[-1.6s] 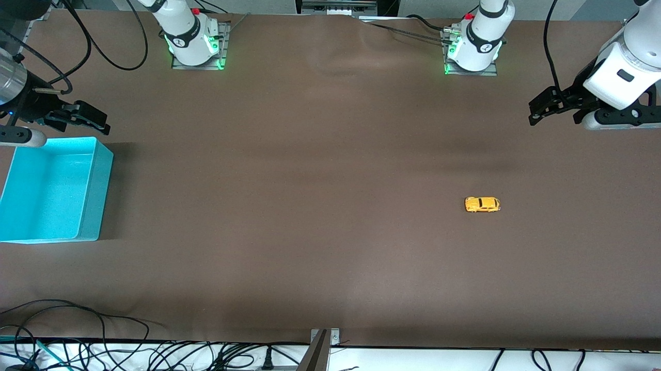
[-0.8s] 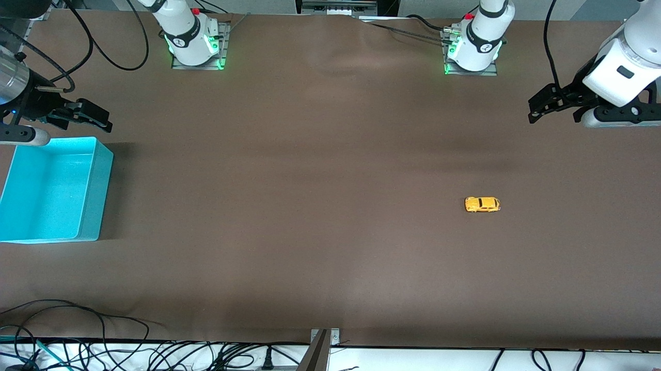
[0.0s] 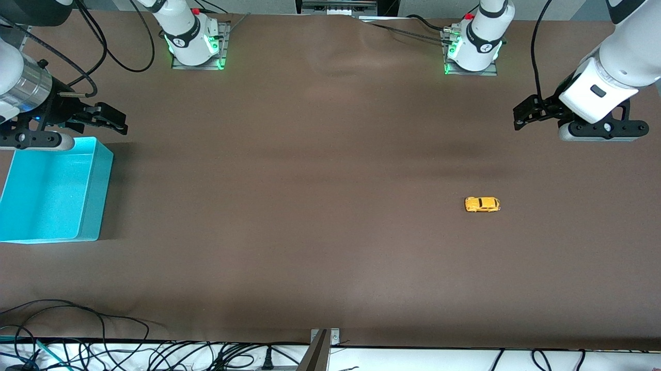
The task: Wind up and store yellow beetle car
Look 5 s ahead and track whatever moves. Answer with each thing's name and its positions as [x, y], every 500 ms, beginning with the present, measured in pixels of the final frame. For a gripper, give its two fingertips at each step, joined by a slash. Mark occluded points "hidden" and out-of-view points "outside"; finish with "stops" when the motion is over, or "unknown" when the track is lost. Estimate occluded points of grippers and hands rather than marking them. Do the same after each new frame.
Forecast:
robot's left gripper: [518, 125]/[558, 126] [518, 125]/[558, 126] [518, 125]/[558, 126] [517, 129]/[557, 129] [516, 128]/[555, 127] [504, 130]/[543, 131] [505, 128]/[544, 136] [515, 137]/[546, 161] [506, 171]/[520, 202] [488, 194]/[493, 222] [485, 188]/[488, 215]
robot's right gripper: [83, 129]/[123, 130] [84, 128]/[124, 128] [84, 127]/[124, 127] [85, 126]/[125, 127] [86, 122]/[126, 123] [86, 122]/[126, 123] [86, 122]/[126, 123] [86, 122]/[126, 123] [87, 123]/[127, 124] [96, 125]/[135, 125] [96, 125]/[135, 125]

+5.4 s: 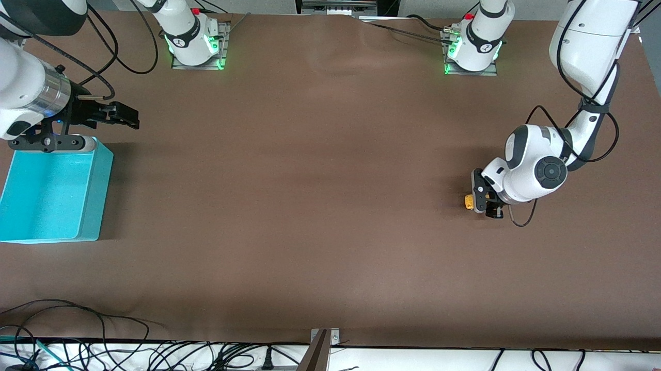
yellow toy beetle car: [482, 202] [483, 201] [507, 201] [549, 200] [557, 200] [535, 201] [427, 203] [315, 206] [216, 208] [127, 210] [127, 210]
robot's left gripper: [483, 193]/[484, 209] [483, 195]/[484, 207] [504, 196]/[504, 208] [554, 194]/[555, 207] [561, 194]/[563, 207] [567, 184]/[569, 211] [578, 184]/[582, 215] [552, 182]/[558, 215] [542, 178]/[548, 211] [531, 171]/[546, 204] [529, 154]/[559, 182]
robot's right gripper: [96, 125]/[135, 125] [95, 125]/[134, 125] [95, 125]/[134, 125] [95, 125]/[134, 125] [94, 126]/[134, 126] [94, 126]/[133, 127] [95, 129]/[134, 129] [94, 135]/[133, 136] [93, 139]/[131, 140] [98, 143]/[135, 136] [109, 178]/[139, 156]

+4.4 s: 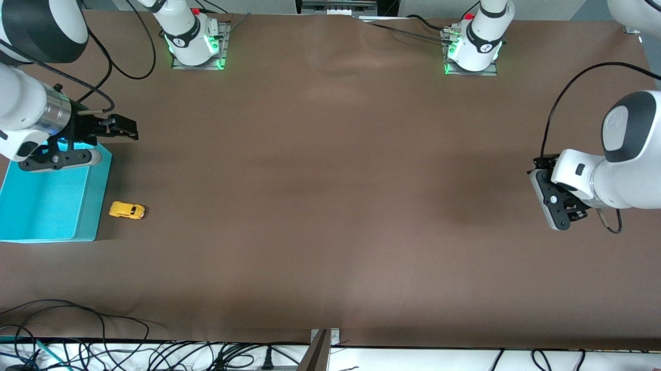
robot's left gripper: [533, 172]/[546, 206] [529, 156]/[557, 184] [534, 129]/[572, 150] [536, 102]/[578, 109] [533, 113]/[574, 119] [540, 113]/[581, 118] [546, 115]/[587, 120] [545, 121]/[586, 124] stops
robot's right gripper: [96, 141]/[134, 136] [108, 174]/[139, 154] [115, 201]/[134, 172] [128, 207]/[137, 177] [122, 202]/[127, 173] [116, 209]/[122, 182] [116, 214]/[122, 187] [117, 216]/[123, 190] [118, 218]/[123, 192] [122, 215]/[125, 198] [124, 214]/[125, 202]

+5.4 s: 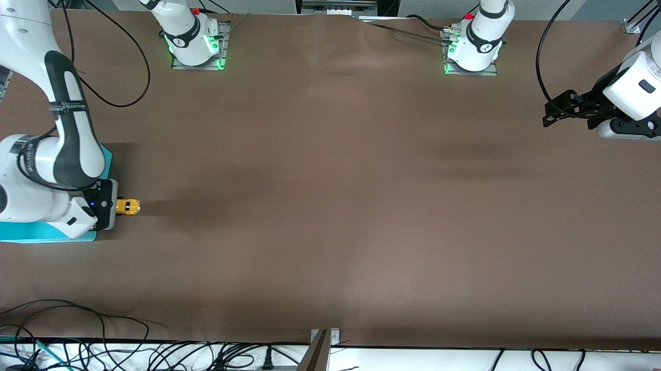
yellow toy beetle car: [122, 206] [90, 195] [67, 187] [57, 181] [62, 182] [66, 184] stops
robot's right gripper: [118, 213]/[119, 199] [82, 201]/[82, 186] [53, 191]/[52, 176] [53, 188]/[51, 175] [56, 187]/[56, 174] [63, 190]/[62, 178] [65, 194]/[64, 176] [54, 194]/[53, 167] [26, 183]/[33, 152] [25, 191]/[42, 160] [25, 190]/[55, 163]

